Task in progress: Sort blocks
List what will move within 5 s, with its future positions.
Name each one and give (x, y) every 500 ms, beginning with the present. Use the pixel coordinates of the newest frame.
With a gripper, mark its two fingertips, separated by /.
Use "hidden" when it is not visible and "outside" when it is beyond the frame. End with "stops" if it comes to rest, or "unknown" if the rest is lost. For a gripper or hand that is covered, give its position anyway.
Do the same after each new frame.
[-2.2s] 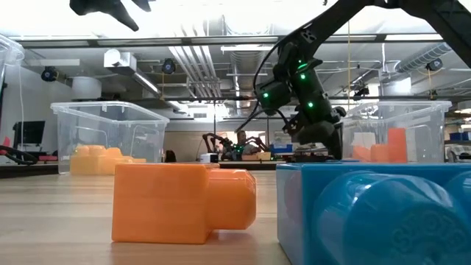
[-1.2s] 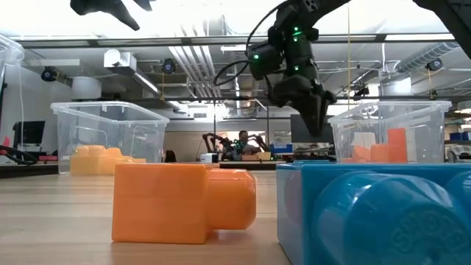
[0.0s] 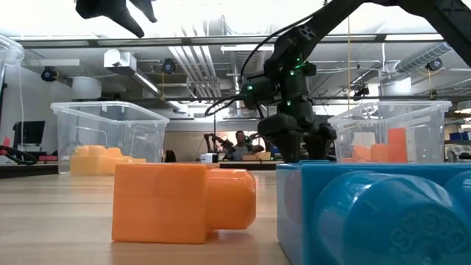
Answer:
small blue block: (313, 172) (283, 106) (253, 41) (235, 1) hidden hidden hidden hidden hidden hidden hidden
right gripper: (294, 177)/(321, 174) (271, 112)/(285, 107) (248, 48)/(250, 40) (234, 9)/(228, 0) outside outside outside outside outside outside outside

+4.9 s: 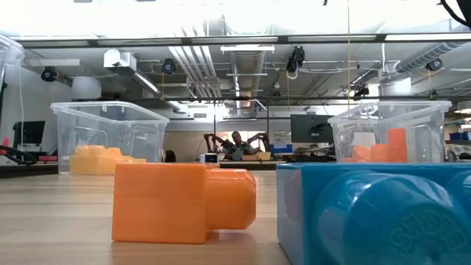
small blue block: hidden hidden hidden (210, 1) (208, 23) (207, 38) (199, 30) (197, 14) (200, 18) (204, 21) (204, 21)
right gripper: outside outside outside (212, 7)/(202, 0) (213, 27)/(195, 5) (215, 34)/(192, 21) (209, 26)/(186, 13) (204, 17)/(188, 0) (207, 21)/(188, 4) (210, 24)/(191, 8) (210, 24)/(191, 8)

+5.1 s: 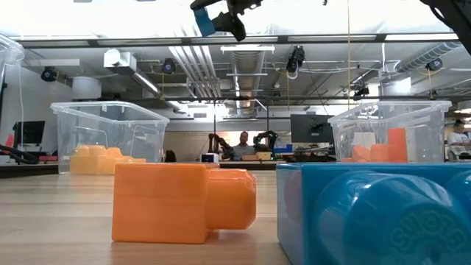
small blue block: (204, 21) (204, 20) (206, 23) (208, 26) hidden hidden hidden (251, 4) (244, 10) (246, 12) (250, 13)
left gripper: outside outside outside outside outside outside outside (198, 15)/(197, 13) (202, 12)/(202, 10) (214, 12)/(214, 10) (223, 15)/(222, 13)
right gripper: (210, 24)/(191, 8) (210, 22)/(191, 6) (212, 24)/(193, 9) (214, 26)/(194, 13) outside outside outside outside (236, 12)/(248, 9) (239, 15)/(250, 11) (243, 17)/(253, 12)

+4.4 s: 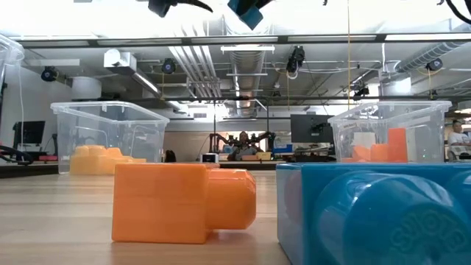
small blue block: (246, 12) (249, 13) (253, 14) (254, 14) (253, 15) (253, 15) (252, 15) (254, 28) (259, 80) (249, 154) (230, 162)
left gripper: (213, 12)/(212, 10) (221, 15)/(220, 13) (229, 18)/(229, 16) (234, 18)/(233, 16) (236, 16)/(235, 14) (236, 15)/(235, 13) (237, 14)/(236, 12) (241, 11)/(240, 9) (243, 6)/(242, 4) (239, 5)/(238, 3) outside
right gripper: (238, 15)/(249, 11) (242, 17)/(253, 12) (246, 18)/(256, 13) (248, 20)/(257, 13) (248, 20)/(257, 14) (248, 20)/(257, 14) (247, 20)/(256, 14) (247, 23)/(255, 17) (247, 25)/(248, 20) (253, 28)/(251, 25) (252, 55)/(251, 53)

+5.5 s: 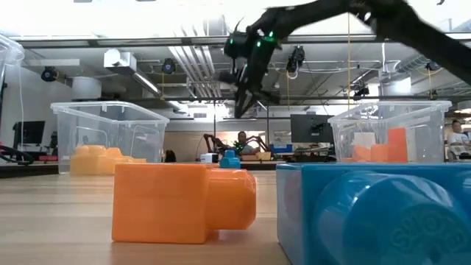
right gripper: (236, 118)/(239, 117) (234, 146)/(237, 145) (224, 151)/(228, 150) (225, 150)/(228, 150) (224, 144)/(228, 144) (230, 126)/(233, 126) (223, 127)/(227, 127) (222, 126)/(233, 129) (211, 149)/(238, 154) outside outside

